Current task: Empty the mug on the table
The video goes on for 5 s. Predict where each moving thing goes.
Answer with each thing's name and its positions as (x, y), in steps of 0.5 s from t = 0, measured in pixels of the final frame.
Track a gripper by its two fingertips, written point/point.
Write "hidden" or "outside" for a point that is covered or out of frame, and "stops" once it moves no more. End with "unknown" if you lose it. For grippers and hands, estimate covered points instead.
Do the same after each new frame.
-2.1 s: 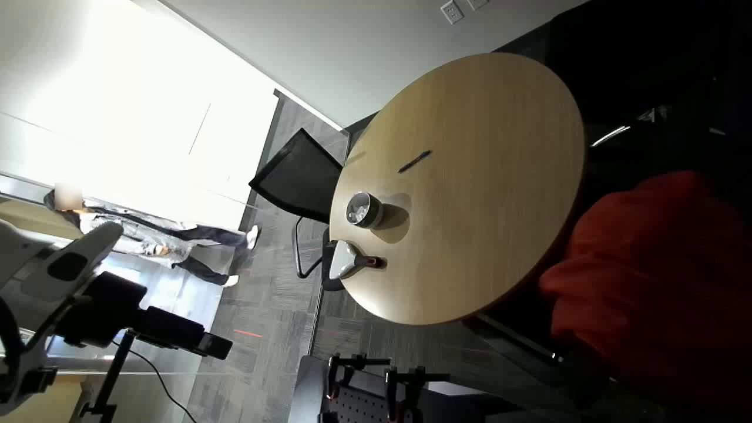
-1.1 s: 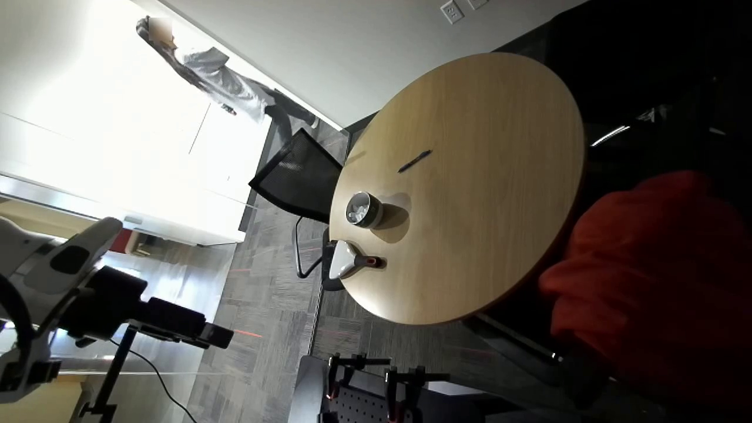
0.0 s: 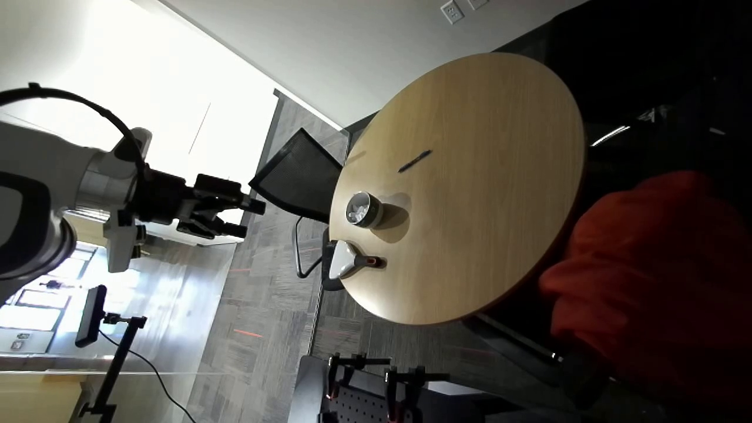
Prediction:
gripper: (264, 208)/(247, 231) (294, 180)/(278, 205) (336, 174)/(318, 198) (353, 173)/(334, 195) (354, 174)/(335, 196) (362, 175)/(343, 194) (368, 181)/(350, 201) (375, 181)/(357, 200) (379, 181)/(362, 200) (386, 181)/(370, 199) (388, 184)/(375, 200)

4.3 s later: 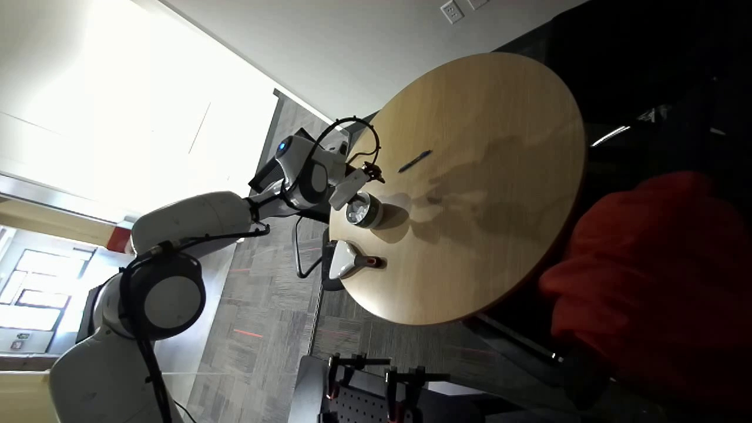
gray-green mug: (364, 210) (366, 209) (367, 207) (369, 204) (374, 197) (384, 184) (391, 182) (398, 181) (404, 179) (404, 182) (412, 181)
small white pieces: (361, 210) (362, 209) (363, 207) (364, 204) (369, 199) (377, 185) hidden hidden hidden hidden (415, 200)
gripper: (383, 181)/(366, 199) (388, 181)/(372, 200) (386, 188)/(378, 198) (383, 191)/(381, 193) (388, 186)/(386, 188) (398, 171)/(396, 173) (403, 165)/(402, 167) (404, 167)/(404, 170) (406, 164)/(406, 167) (398, 167)/(399, 169) (398, 166)/(401, 168)

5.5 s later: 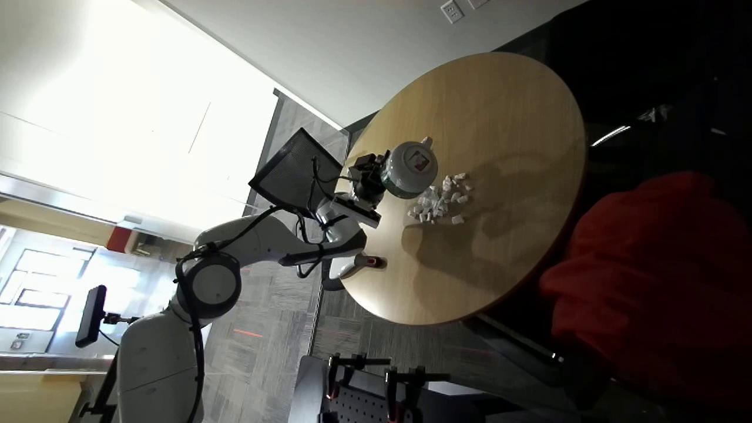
gray-green mug: (410, 169) (425, 162) (414, 158) (386, 160) (357, 158) (339, 167) (333, 184) (338, 196) (349, 199) (357, 200) (360, 199)
gripper: (390, 154)/(393, 156) (406, 145)/(410, 147) (396, 143)/(400, 145) (368, 145)/(371, 146) (348, 142)/(350, 144) (338, 151)/(338, 153) (342, 170)/(341, 172) (351, 183)/(349, 185) (361, 185)/(360, 188) (366, 185)/(365, 188) (364, 175)/(359, 189)

